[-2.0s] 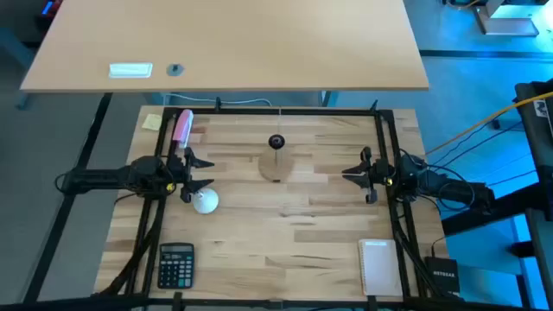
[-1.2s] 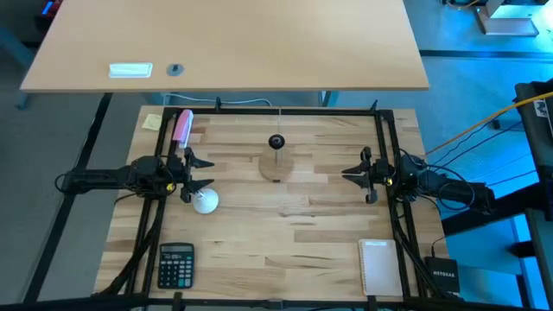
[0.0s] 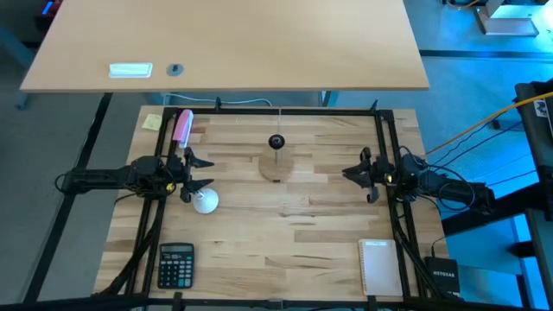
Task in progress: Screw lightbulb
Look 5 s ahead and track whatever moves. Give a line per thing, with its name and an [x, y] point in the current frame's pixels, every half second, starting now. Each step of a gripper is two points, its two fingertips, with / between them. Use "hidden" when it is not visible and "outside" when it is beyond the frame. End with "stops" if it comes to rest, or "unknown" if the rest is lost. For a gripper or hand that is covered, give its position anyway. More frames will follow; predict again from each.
white light bulb: [205, 200] [205, 200] [205, 200] [205, 200] [205, 200] [205, 200] [205, 200] [205, 200] [205, 200] [205, 200] [222, 202]
robot's right gripper: [342, 176]/[342, 172] [347, 153]/[347, 151] [317, 150]/[317, 147] [271, 158]/[271, 155] [242, 190]/[243, 178] [217, 202]/[218, 186] [205, 204]/[207, 189] [201, 205]/[203, 190] [200, 203]/[203, 189] [200, 201]/[201, 192] [220, 206]/[217, 197]

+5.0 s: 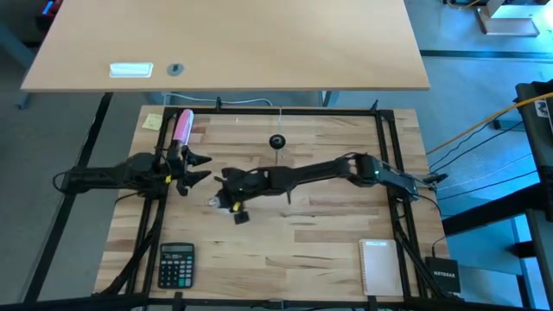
white light bulb: [222, 202] [257, 195] hidden hidden hidden hidden [253, 170] [251, 139] [262, 139] [267, 143] [273, 148]
robot's left gripper: [211, 160]/[212, 171] [218, 174]/[222, 185] [238, 184]/[244, 193] [244, 183]/[250, 191] [246, 184]/[250, 190] [246, 186]/[248, 190] [240, 173]/[241, 178] [233, 139]/[235, 146] [252, 146]/[253, 153] [258, 154]/[259, 161] [259, 154]/[260, 162]
robot's right gripper: [220, 206]/[217, 197] [260, 200]/[258, 191] [256, 193]/[255, 184] [255, 193]/[254, 184] [254, 193]/[254, 184] [255, 195]/[254, 181] [287, 184]/[286, 164] [285, 162]/[290, 145] [268, 160]/[268, 142] [259, 157]/[259, 137] [255, 157]/[256, 145]

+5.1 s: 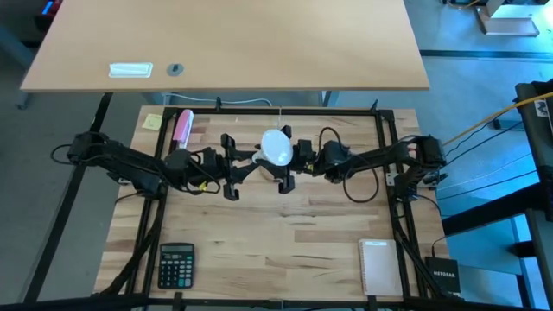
white light bulb: [274, 149] [285, 136] [296, 123] [304, 114] [304, 115] [298, 121] [293, 133] [288, 144] [283, 146] [281, 140] [282, 126]
lamp stand with black socket and round wooden base: [276, 159] [276, 159] [276, 159] [276, 159] [276, 159] [277, 161] [277, 173] [278, 184] [278, 185] [278, 175] [278, 156]
robot's left gripper: [259, 154]/[260, 162] [260, 149]/[262, 164] [255, 140]/[262, 152] [271, 156]/[278, 167] [274, 153]/[282, 162] [279, 156]/[280, 157] [281, 179]/[281, 180] [281, 189]/[280, 190] [281, 187]/[281, 188] [282, 172]/[282, 172] [278, 155]/[278, 156]
robot's right gripper: [255, 158]/[255, 147] [263, 154]/[264, 141] [287, 127]/[290, 117] [291, 122]/[293, 111] [292, 123]/[295, 113] [287, 128]/[289, 118] [291, 144]/[288, 134] [280, 164]/[275, 154] [276, 164]/[271, 155] [272, 157]/[270, 147] [269, 139]/[272, 130]

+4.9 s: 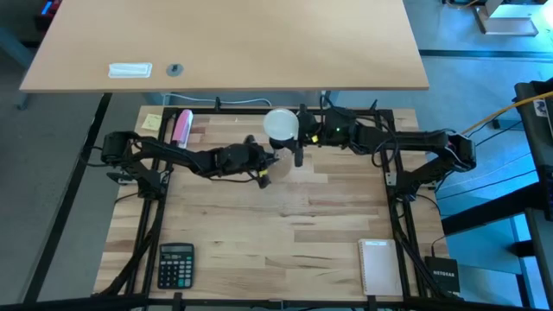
white light bulb: [281, 126] [285, 125] [283, 132] [280, 138] [272, 138] [275, 138] [275, 139] [275, 140] [276, 144] [278, 154] [278, 157]
lamp stand with black socket and round wooden base: [278, 156] [279, 155] [279, 158] [278, 161] [275, 164] [276, 162] [276, 163] [276, 163] [277, 167] [279, 178] [279, 181]
robot's left gripper: [278, 156]/[278, 157] [278, 152]/[279, 153] [279, 156]/[279, 157] [279, 162]/[279, 163] [279, 163]/[279, 164] [278, 161]/[279, 162] [278, 161]/[279, 163] [279, 161]/[279, 162] [280, 166]/[280, 167] [282, 181]/[282, 182] [282, 183]/[282, 184]
robot's right gripper: [270, 141]/[271, 132] [271, 134]/[276, 126] [268, 143]/[273, 134] [268, 147]/[273, 139] [266, 145]/[271, 138] [266, 149]/[271, 141] [267, 149]/[274, 138] [270, 156]/[278, 139] [283, 162]/[287, 144] [288, 169]/[284, 151] [283, 174]/[276, 157]

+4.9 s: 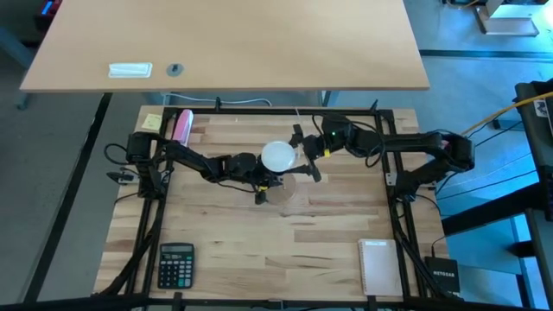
white light bulb: [278, 157] [277, 157] [276, 157] [275, 143] [274, 143] [272, 150] [276, 155] [276, 158] [274, 162] stops
lamp stand with black socket and round wooden base: [279, 181] [279, 181] [278, 181] [276, 165] [278, 166] [278, 169] [279, 174] [280, 181] [280, 189] stops
robot's left gripper: [282, 183]/[282, 184] [281, 182]/[281, 183] [281, 182]/[281, 183] [279, 166]/[280, 167] [282, 168]/[283, 169] [283, 167]/[283, 168] [284, 171]/[285, 172] [286, 183]/[286, 184] [285, 190]/[285, 191] stops
robot's right gripper: [284, 173]/[277, 156] [279, 175]/[272, 157] [275, 167]/[272, 159] [272, 151]/[273, 143] [271, 152]/[275, 144] [268, 160]/[275, 145] [277, 166]/[281, 148] [293, 173]/[293, 154] [285, 179]/[278, 161] [278, 179]/[270, 162] [277, 177]/[270, 165]

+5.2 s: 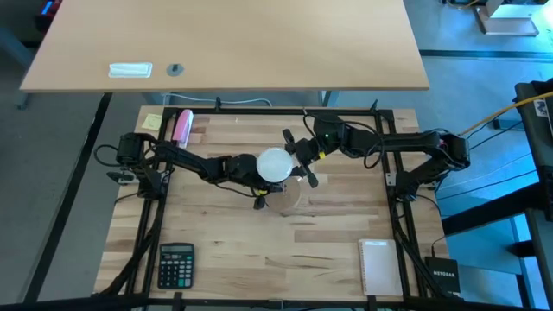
white light bulb: [275, 166] [273, 152] [271, 145] [270, 148] [269, 151] [269, 160] stops
lamp stand with black socket and round wooden base: [281, 190] [278, 175] [275, 168] [275, 170] [274, 172] [275, 180] [276, 185] stops
robot's left gripper: [285, 188]/[285, 189] [280, 169]/[281, 170] [282, 168]/[282, 169] [279, 167]/[280, 168] [280, 167]/[280, 168] [281, 173]/[282, 174] [282, 194]/[282, 195] [281, 189]/[281, 190] [280, 190]/[280, 191] [280, 191]/[280, 192] [280, 179]/[280, 180]
robot's right gripper: [276, 176]/[271, 167] [268, 158]/[268, 149] [268, 149]/[272, 141] [264, 156]/[268, 147] [262, 162]/[268, 144] [283, 173]/[284, 154] [280, 180]/[273, 162] [271, 179]/[265, 160] [272, 181]/[266, 164] [271, 179]/[268, 169] [267, 166]/[267, 155]

